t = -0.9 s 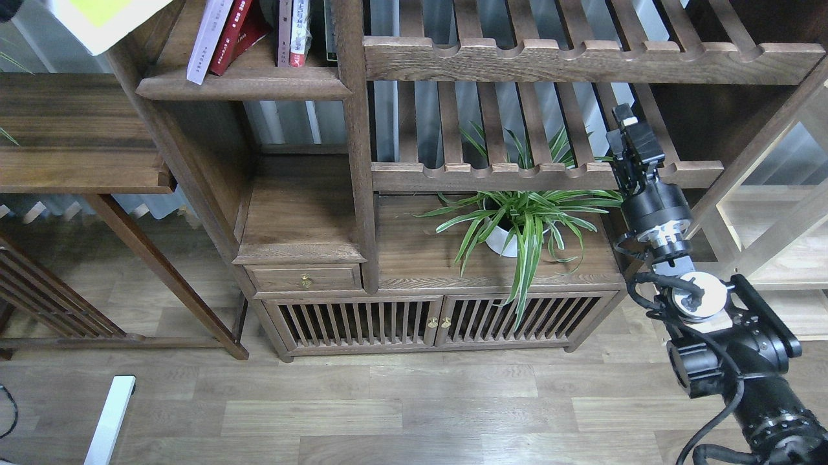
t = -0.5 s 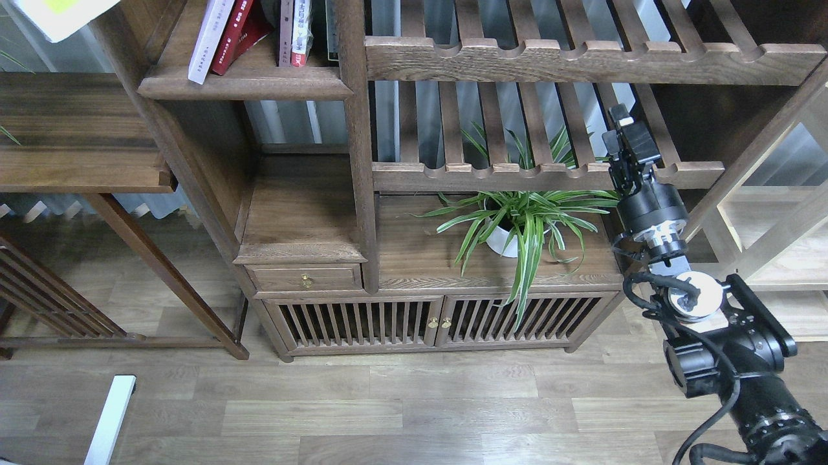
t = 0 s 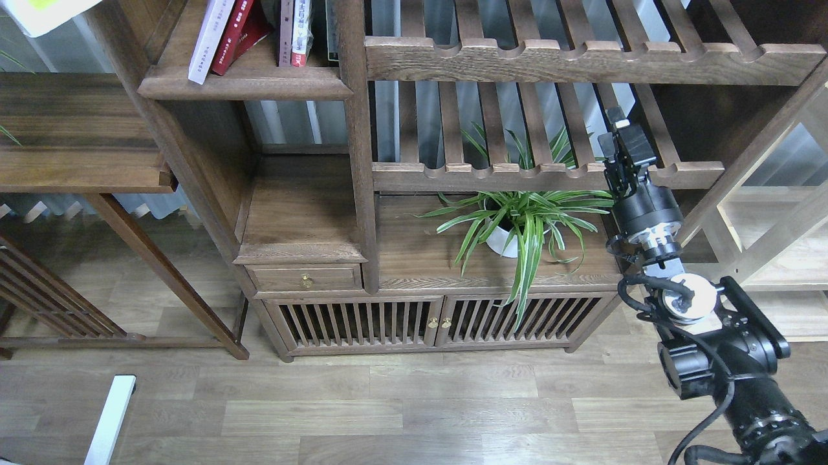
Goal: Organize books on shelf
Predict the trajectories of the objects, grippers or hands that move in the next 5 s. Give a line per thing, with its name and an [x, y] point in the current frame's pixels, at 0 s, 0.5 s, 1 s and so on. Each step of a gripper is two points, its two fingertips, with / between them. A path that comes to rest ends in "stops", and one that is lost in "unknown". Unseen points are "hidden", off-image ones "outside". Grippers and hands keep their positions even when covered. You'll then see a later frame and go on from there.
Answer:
white and yellow-green book: [47, 9] [58, 6] [96, 8] [133, 9] [148, 7] [159, 13] [179, 16] [198, 17] [189, 18] [186, 18] [195, 21]

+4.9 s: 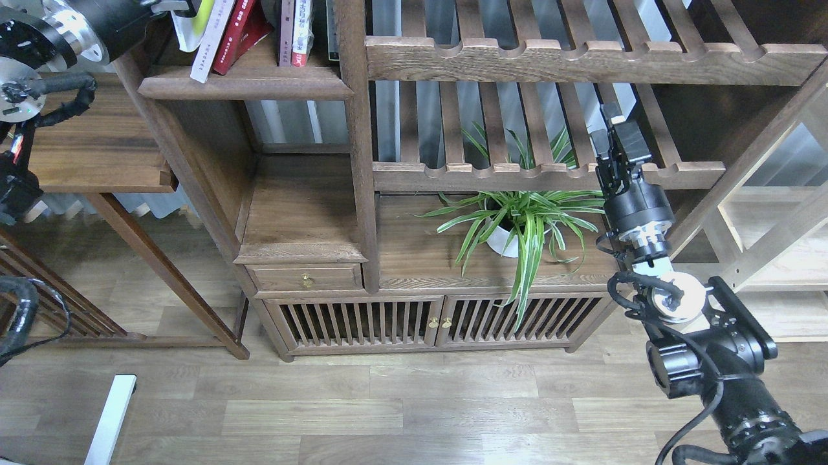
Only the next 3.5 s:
white and yellow-green book: [197, 19] [189, 26] [183, 32] stops
robot's left gripper: outside outside outside outside outside outside outside [368, 70]/[415, 121]
robot's right gripper: [625, 116]/[578, 127] [623, 117]/[577, 128] [626, 116]/[579, 128] [624, 117]/[577, 129] [622, 114]/[570, 129] [616, 114]/[559, 132] [601, 109]/[544, 128] [571, 84]/[512, 103]

